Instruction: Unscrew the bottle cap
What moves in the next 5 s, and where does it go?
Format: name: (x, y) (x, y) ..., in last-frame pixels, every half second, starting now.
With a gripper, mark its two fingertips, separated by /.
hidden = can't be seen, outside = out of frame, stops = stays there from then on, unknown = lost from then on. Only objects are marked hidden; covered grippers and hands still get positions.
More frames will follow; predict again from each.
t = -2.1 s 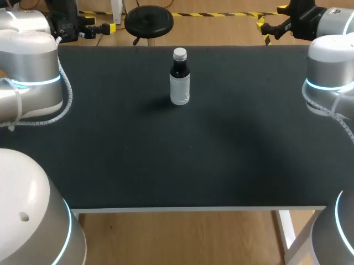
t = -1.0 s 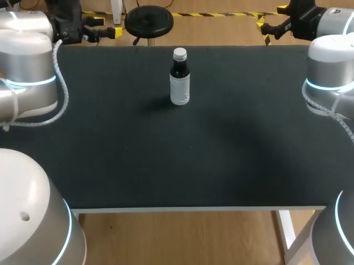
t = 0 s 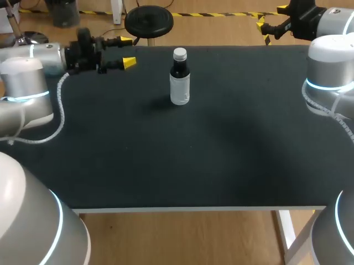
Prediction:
robot's left gripper: (132, 41)/(135, 57) (151, 50)/(149, 65) (165, 54)/(161, 69) (174, 55)/(169, 70) (181, 55)/(174, 70) (186, 56)/(178, 71) (189, 56)/(180, 71) (188, 57)/(181, 69) (185, 58)/(181, 65) (183, 57)/(179, 64) (182, 57)/(178, 63)

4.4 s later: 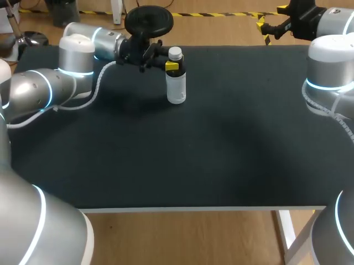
robot's right gripper: (256, 25)/(274, 11) (256, 25)/(274, 11) (256, 25)/(274, 11) (232, 23)/(248, 9) (206, 43)/(221, 30) (184, 53)/(200, 38) (172, 57)/(188, 42) (165, 57)/(182, 43) (163, 56)/(179, 43) stops

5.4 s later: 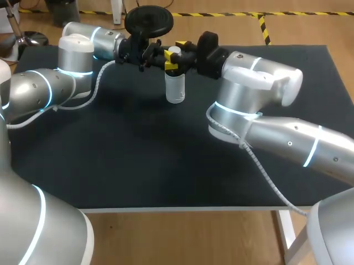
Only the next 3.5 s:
white bottle cap: (174, 52) (173, 52) (175, 51) (174, 53) (177, 50) (187, 33) (230, 36) (251, 62)
robot's right gripper: (163, 52)/(173, 44) (164, 51)/(171, 46) (167, 51)/(171, 45) (168, 54)/(167, 47) (172, 55)/(168, 48) (180, 35)/(174, 28) (226, 39)/(221, 33) (249, 64)/(247, 60)

